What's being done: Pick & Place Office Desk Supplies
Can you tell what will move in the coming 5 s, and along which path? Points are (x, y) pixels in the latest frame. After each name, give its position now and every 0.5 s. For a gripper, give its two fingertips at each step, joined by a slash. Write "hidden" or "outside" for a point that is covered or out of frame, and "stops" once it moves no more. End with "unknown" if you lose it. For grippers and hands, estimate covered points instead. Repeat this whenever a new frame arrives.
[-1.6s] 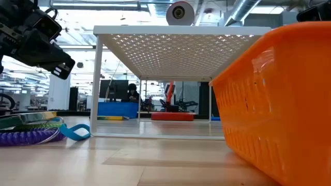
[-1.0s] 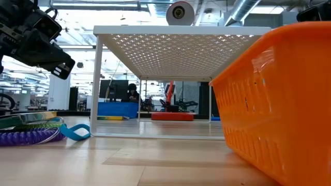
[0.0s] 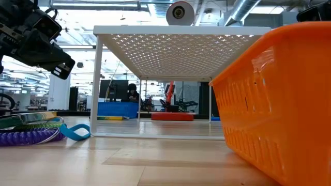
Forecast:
robot's left gripper: (67, 60)/(67, 59) (67, 60)/(67, 59) (67, 60)/(67, 59) (68, 57)/(68, 56) (75, 22)/(74, 21) (72, 16)/(72, 15) (95, 10)/(94, 9) (97, 89)/(94, 94) (94, 96)/(92, 101) (91, 106)/(90, 109) (94, 110)/(93, 113)
robot's right gripper: (270, 45)/(270, 45) (270, 45)/(270, 45) (270, 45)/(270, 45) (266, 44)/(266, 44) (267, 9)/(267, 9) outside outside outside outside stops

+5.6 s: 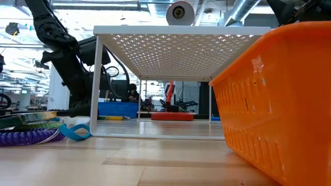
yellow and green crayon box: (109, 118) (109, 118) (114, 119) (114, 119) (114, 119) (114, 119) (114, 119) (114, 119) (113, 119) (107, 119) (98, 120)
robot's left gripper: (96, 116)/(96, 119) (95, 118)/(95, 118) (97, 113)/(97, 113) (99, 107)/(98, 110) (105, 115)/(101, 120) (104, 118)/(104, 119) (101, 121)/(101, 121) (108, 115)/(108, 115) (112, 115)/(112, 115) (96, 123)/(96, 123) (84, 113)/(84, 113)

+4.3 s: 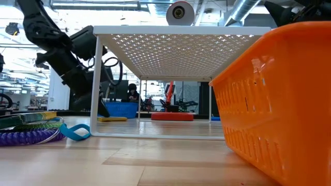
yellow and green crayon box: (111, 119) (102, 119) (92, 120) (85, 120) (85, 120) (85, 120) (86, 117) (87, 113) (90, 105) (95, 95) (101, 76)
robot's left gripper: (102, 122)/(102, 122) (82, 117)/(82, 117) (85, 112)/(83, 113) (88, 118)/(85, 122) (93, 117)/(91, 121) (91, 120)/(90, 124) (89, 124)/(89, 124) (93, 110)/(93, 110) (98, 87)/(98, 87) (99, 74)/(99, 74) (98, 57)/(98, 57)

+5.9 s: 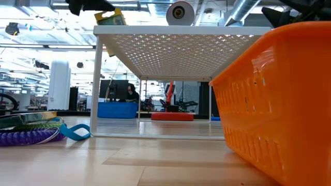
yellow and green crayon box: (115, 32) (138, 4) (157, 1) (161, 1) (161, 1) (163, 1) (169, 1) (178, 1) (180, 1) (180, 2) (184, 3)
robot's left gripper: (114, 7)/(114, 7) outside outside outside outside outside outside outside outside outside outside
robot's right gripper: outside/(262, 6) outside outside outside outside outside outside outside outside outside outside

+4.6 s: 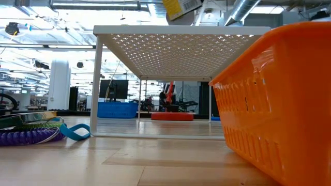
yellow and green crayon box: (180, 2) (185, 4) (196, 6) (217, 9) hidden hidden hidden hidden hidden hidden hidden
robot's right gripper: outside outside outside/(181, 0) (225, 28)/(226, 28) (253, 70)/(255, 69) (270, 91)/(271, 90) (281, 97)/(283, 95) (279, 99)/(281, 97) (275, 99)/(278, 98) (275, 98)/(278, 96) (268, 98)/(276, 92)

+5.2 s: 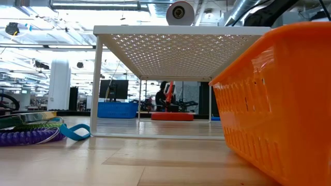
robot's left gripper: outside outside outside outside outside outside outside (85, 3)/outside outside outside outside
robot's right gripper: (265, 98)/(273, 91) (272, 96)/(280, 88) (296, 96)/(301, 85) (283, 81)/(292, 74) (256, 45)/(264, 51) (255, 21)/(258, 32) (249, 11)/(251, 23) (251, 9)/(252, 22) (252, 11)/(253, 25) (253, 3)/(253, 20) (251, 1)/(252, 18)

